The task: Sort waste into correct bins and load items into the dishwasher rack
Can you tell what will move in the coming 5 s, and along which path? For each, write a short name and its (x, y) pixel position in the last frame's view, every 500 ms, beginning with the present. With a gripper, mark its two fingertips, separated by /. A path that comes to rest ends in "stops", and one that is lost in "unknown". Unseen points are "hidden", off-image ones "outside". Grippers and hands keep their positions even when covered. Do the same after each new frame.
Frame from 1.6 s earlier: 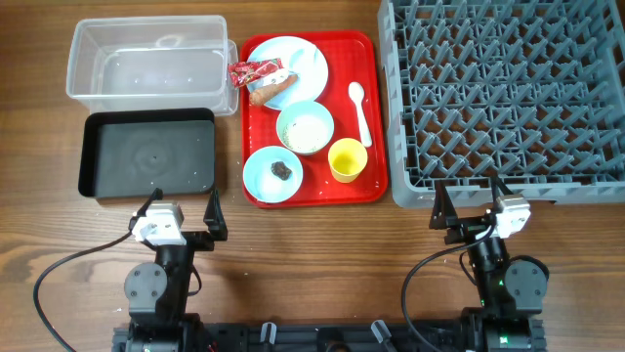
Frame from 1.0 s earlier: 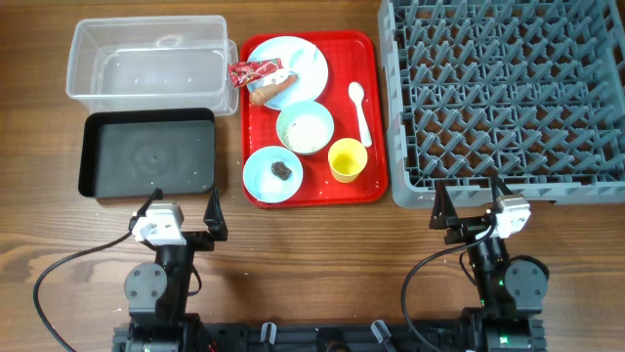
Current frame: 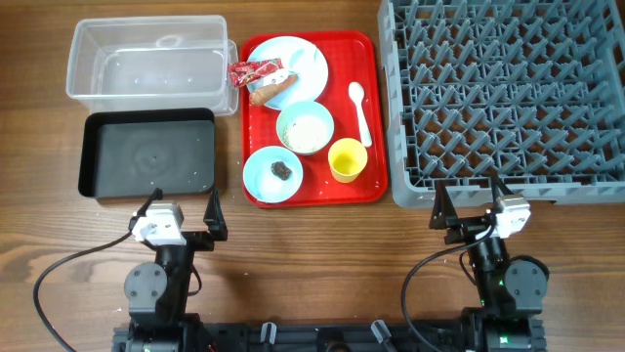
robot's left gripper: (161, 189)/(213, 189) (161, 189)/(213, 189) (161, 189)/(213, 189) (161, 189)/(213, 189) (161, 189)/(213, 189) (161, 189)/(213, 189) (161, 189)/(213, 189) (161, 189)/(213, 189) (164, 187)/(216, 188) (153, 132)/(209, 134) (198, 19)/(250, 18)
robot's right gripper: (440, 181)/(491, 175) (440, 181)/(491, 175) (440, 181)/(491, 175) (440, 181)/(491, 175) (440, 181)/(491, 175) (440, 181)/(491, 175) (440, 181)/(491, 175) (440, 181)/(491, 175) (446, 176)/(499, 170) (456, 142)/(519, 126) (444, 83)/(500, 76)

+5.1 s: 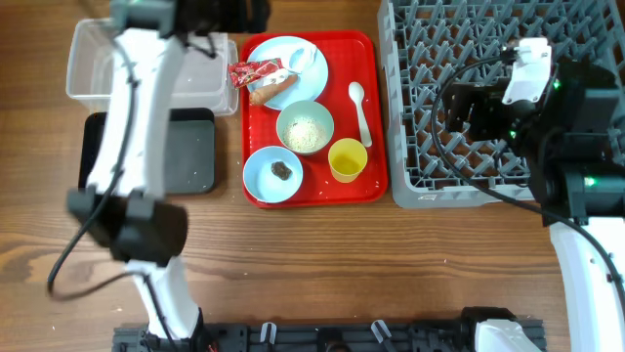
red snack wrapper: (254, 71) hidden hidden hidden hidden (168, 77) stops
twisted white napkin: (275, 77) hidden hidden hidden hidden (185, 86) (185, 86) (185, 86) hidden hidden (183, 88)
robot's left gripper: (225, 8)/(274, 11) (266, 56)/(309, 57) (296, 68)/(297, 68) outside (156, 36)/(201, 25) (298, 38)/(335, 51) (299, 67)/(319, 71) (295, 49)/(295, 49) (160, 54)/(197, 47) (262, 44)/(298, 66) (267, 72)/(295, 91)
robot's right gripper: (441, 89)/(494, 85) (438, 99)/(490, 98) (438, 100)/(489, 99) (438, 100)/(489, 98) (438, 100)/(488, 99) (434, 108)/(484, 108) (434, 111)/(483, 114) stops

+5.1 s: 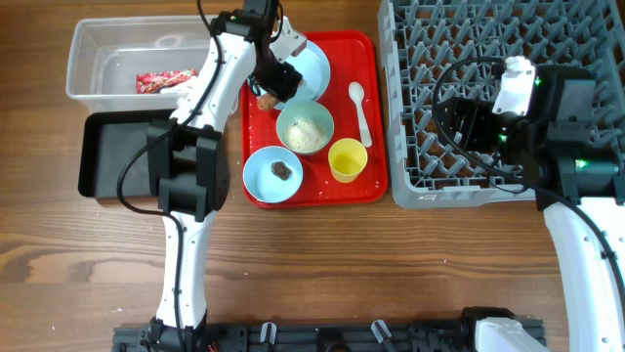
orange carrot: (279, 94) (229, 85) (178, 76) (158, 127) (151, 167) stops
light blue bowl: (272, 174) (272, 174) (272, 174) (272, 174) (272, 174) (272, 174) (271, 175) (223, 146) (182, 118) (171, 111) (237, 143)
dark brown food scrap: (281, 170) (281, 170) (281, 170) (281, 170) (281, 170) (281, 170) hidden hidden hidden (176, 152) hidden
robot's left gripper: (268, 75)/(294, 94) (281, 91)/(284, 93) (238, 39)/(244, 39) (136, 144)/(137, 138) (139, 147)/(152, 124) (287, 145)/(311, 147) (296, 185)/(302, 186) (266, 134)/(266, 134) (168, 101)/(168, 101) (156, 88)/(156, 88) (267, 138)/(267, 138)

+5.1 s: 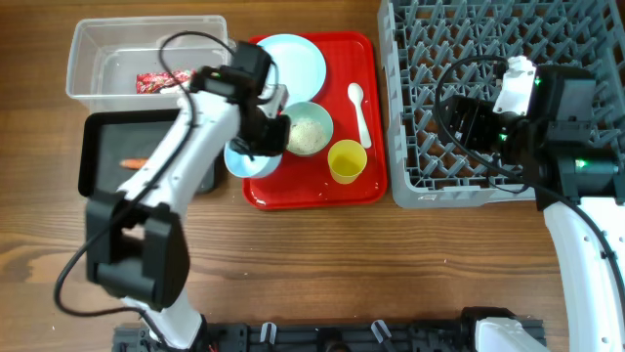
light blue bowl: (253, 151) (270, 171) (273, 175) stops
pale green bowl: (304, 128) (306, 127) (307, 127) (306, 124) (254, 101) (189, 132) (180, 114) (183, 108) (206, 108) (294, 103) (298, 120)
white rice: (305, 136) (306, 135) (307, 135) (306, 132) (254, 110) (180, 140) (179, 154) stops
robot's left gripper: (280, 150)/(280, 150) (284, 158)/(313, 165) (316, 118)/(338, 133) (332, 133)/(332, 133) (282, 90)/(282, 90) (192, 114)/(193, 114) (167, 100)/(167, 100) (164, 91)/(164, 91) (189, 92)/(189, 92) (320, 108)/(320, 108) (308, 115)/(332, 127)

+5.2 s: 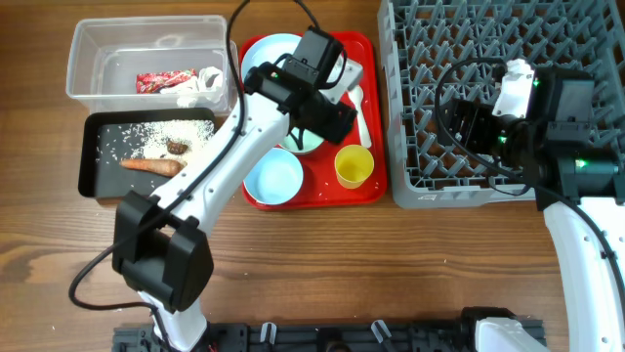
yellow cup: (353, 166) (350, 154) (332, 104) (327, 84) (345, 98) (377, 126) (408, 154) (427, 170) stops
robot's left gripper: (324, 113)/(350, 129) (341, 165)/(341, 165) (312, 84)/(312, 84) (316, 82)/(316, 82) (329, 89)/(328, 88) (301, 88)/(310, 88) (270, 95)/(284, 96) (255, 88)/(271, 88) (187, 72)/(214, 64) (176, 75)/(225, 61) (175, 75)/(225, 61)
robot's right gripper: (434, 113)/(482, 120) (434, 113)/(481, 120) (390, 103)/(414, 84) (330, 104)/(337, 80) (328, 100)/(333, 81) (434, 96)/(457, 103) (427, 151)/(457, 156) (401, 85)/(442, 91) (324, 130)/(335, 131) (363, 98)/(364, 98) outside

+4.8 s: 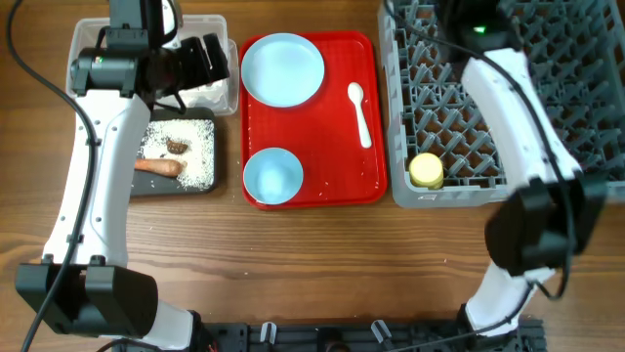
light blue bowl: (273, 175) (273, 175) (273, 175) (273, 175) (285, 166) (427, 58) (469, 41) (452, 67) (450, 68) (457, 68) (461, 64)
pale green bowl: hidden (433, 12) (413, 35) stops
robot's right gripper: outside (445, 7)/(445, 7) (360, 61)/(406, 44) (283, 173)/(309, 174) (304, 177)/(304, 177) (496, 63)/(496, 63) (479, 51)/(480, 51) (473, 42)/(473, 42) (451, 54)/(451, 54) (437, 63)/(437, 63) (474, 41)/(474, 41)

